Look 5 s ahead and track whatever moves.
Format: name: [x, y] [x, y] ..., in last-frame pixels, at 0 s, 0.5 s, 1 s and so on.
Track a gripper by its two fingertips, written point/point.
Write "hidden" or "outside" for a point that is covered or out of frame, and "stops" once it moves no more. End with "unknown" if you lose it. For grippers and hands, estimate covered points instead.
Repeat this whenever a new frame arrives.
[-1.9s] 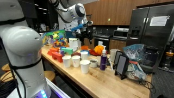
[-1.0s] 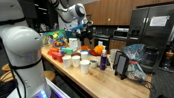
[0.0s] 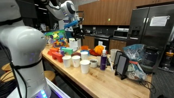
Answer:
gripper: [84, 39]/[77, 41] [81, 39]/[73, 40] [81, 41]/[73, 42] [82, 41]/[74, 42] [82, 41]/[74, 43] [81, 44]/[73, 45] [83, 42]/[73, 43] [84, 40]/[74, 42] [84, 40]/[74, 42] [84, 42]/[74, 43] [83, 47]/[73, 47]

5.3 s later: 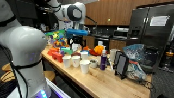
white paper cup: [85, 66] [85, 66] [85, 66] [85, 66] [85, 66] [85, 66] [85, 66] [86, 67] [86, 66] [86, 60] [84, 53]
gripper: [81, 52]/[72, 50] [84, 52]/[74, 51] [87, 55]/[77, 53] [90, 58]/[79, 56] [94, 62]/[83, 59] [94, 65]/[84, 62] [94, 67]/[85, 64] [91, 68]/[89, 67] [91, 65]/[90, 65] [91, 60]/[90, 60] [89, 51]/[88, 51]

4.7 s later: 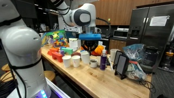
white paper cup: [85, 57] [83, 50] [79, 45] [77, 43] [77, 42] [79, 44] [81, 46] [82, 47] [83, 48] stops
gripper: [90, 55]/[90, 55] [87, 47]/[86, 47] [82, 43]/[82, 43] [80, 40]/[80, 40] [80, 40]/[80, 40] [82, 42]/[82, 42] [85, 45]/[85, 44] [86, 46]/[86, 46] [86, 47]/[86, 47] stops

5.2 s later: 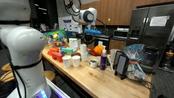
white paper cup: [83, 49] [84, 50] [85, 51] [85, 52] [85, 53] [84, 54] stops
gripper: [87, 48]/[86, 48] [87, 49]/[87, 49] [88, 49]/[88, 49] [88, 51]/[88, 51] [87, 52]/[87, 52] [87, 53]/[86, 53] [89, 53]/[84, 53] [91, 52]/[83, 52] [90, 49]/[82, 48] [86, 45]/[78, 45] [83, 46]/[73, 47]

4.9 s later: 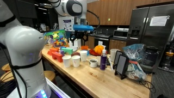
gripper: [84, 46]/[74, 46] [83, 45]/[73, 46] [80, 44]/[71, 45] [76, 43]/[68, 45] [70, 45]/[63, 47] [67, 50]/[60, 51] [68, 52]/[61, 53] [68, 51]/[62, 53] [72, 50]/[67, 53] [72, 52]/[68, 54] [73, 53]/[68, 56]

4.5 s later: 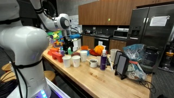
white paper cup: [67, 61] [67, 61] [67, 61] [67, 61] [67, 60] [67, 59] [68, 56] [70, 52] [72, 47] [76, 43] [80, 43]
gripper: [72, 52]/[68, 55] [73, 53]/[68, 56] [72, 55]/[68, 58] [72, 58]/[70, 59] [71, 59]/[71, 59] [70, 59]/[70, 59] [69, 54]/[69, 55] [69, 49]/[69, 50] [72, 43]/[72, 44] [78, 40]/[78, 41] [83, 41]/[83, 41]

